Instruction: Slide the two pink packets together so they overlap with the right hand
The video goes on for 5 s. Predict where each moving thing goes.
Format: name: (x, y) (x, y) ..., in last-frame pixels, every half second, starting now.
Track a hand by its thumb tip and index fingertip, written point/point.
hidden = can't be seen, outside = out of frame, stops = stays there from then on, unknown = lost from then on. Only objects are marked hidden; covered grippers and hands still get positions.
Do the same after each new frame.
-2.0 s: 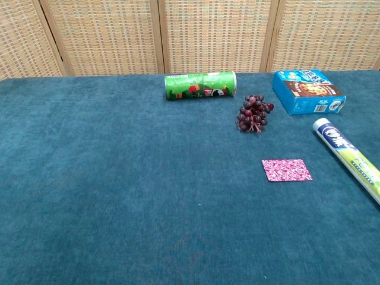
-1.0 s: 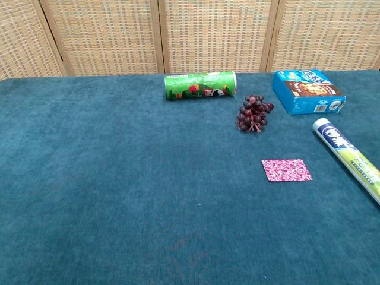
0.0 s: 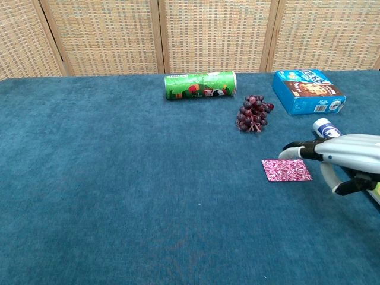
pink patterned card: (287, 170) (287, 172) (285, 198) (283, 208) stops
pink patterned card: hidden hidden (287, 172) (287, 172) (287, 172) (278, 174) (259, 176) (245, 178) (235, 180) (230, 181) (229, 182)
silver five-fingered robot hand: (324, 164)/(279, 157) (316, 185)/(275, 180) (324, 214)/(275, 209) (320, 205)/(272, 200) (319, 187)/(276, 182) (304, 188)/(264, 183) (283, 190)/(246, 185) (264, 192)/(228, 187) (254, 195)/(217, 179) (257, 196)/(215, 152) (269, 202)/(230, 162)

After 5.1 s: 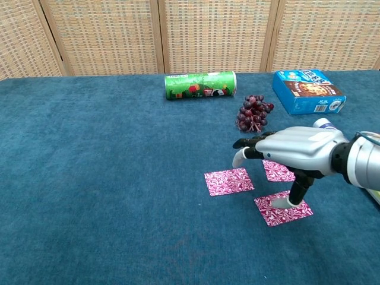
silver five-fingered robot hand: (271, 204)/(234, 166) (291, 216)/(252, 182) (300, 222)/(262, 188) (298, 221)/(262, 189) (297, 220)/(263, 189) (296, 221)/(262, 190) (293, 222)/(261, 191) stops

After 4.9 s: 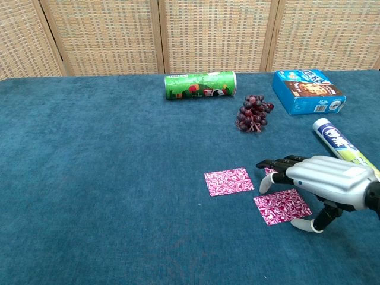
pink patterned card: (282, 207) (281, 205) (281, 205) (281, 205) (280, 204) (279, 204) (278, 202) (272, 195) (259, 184) (231, 176) (221, 179)
silver five-fingered robot hand: (292, 221)/(262, 192) (290, 220)/(263, 192) (291, 219)/(263, 192) (290, 219)/(263, 192) (289, 218)/(262, 193) (287, 218)/(262, 193) (286, 216)/(261, 191) (280, 210)/(255, 185) (266, 198)/(243, 174) (238, 189)/(216, 167) (227, 192)/(207, 172)

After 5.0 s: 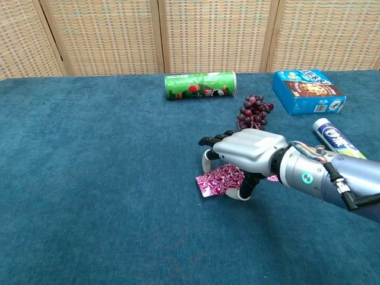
pink patterned card: (221, 179) (230, 178) (233, 179) (238, 180) (242, 182) stops
silver five-fingered robot hand: (227, 192)/(207, 172) (235, 190)/(215, 171) (240, 191)/(220, 172) (246, 191)/(224, 171) (249, 193)/(227, 171) (254, 186)/(236, 166) (272, 175)/(255, 154) (295, 175)/(278, 152) (294, 180)/(276, 153) (291, 184)/(274, 156) (290, 184)/(274, 158)

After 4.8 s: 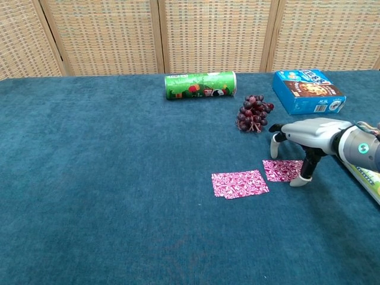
pink patterned card: (287, 170) (287, 170) (287, 170) (286, 171) (286, 171) (285, 172) (284, 172) (283, 172) (275, 164) (259, 159) (249, 165)
silver five-fingered robot hand: (290, 184)/(274, 157) (289, 185)/(274, 159) (289, 185)/(274, 159) (289, 185)/(273, 160) (289, 185)/(273, 160) (289, 185)/(273, 160) (288, 185)/(272, 160) (286, 184)/(271, 160) (277, 175)/(264, 153) (262, 169)/(248, 147) (251, 173)/(239, 155)

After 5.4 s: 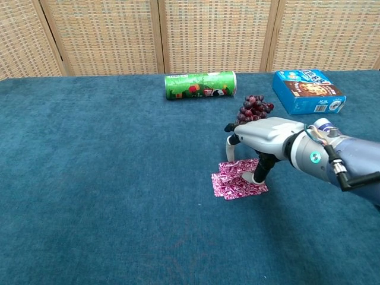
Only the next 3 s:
pink patterned card: (242, 170) (246, 177) (247, 179) (249, 180) (247, 180) stops
silver five-fingered robot hand: (243, 176)/(231, 161) (247, 183)/(235, 167) (249, 189)/(236, 167) (249, 191)/(238, 169) (249, 191)/(235, 166) (250, 190)/(232, 161) (314, 169)/(276, 107)

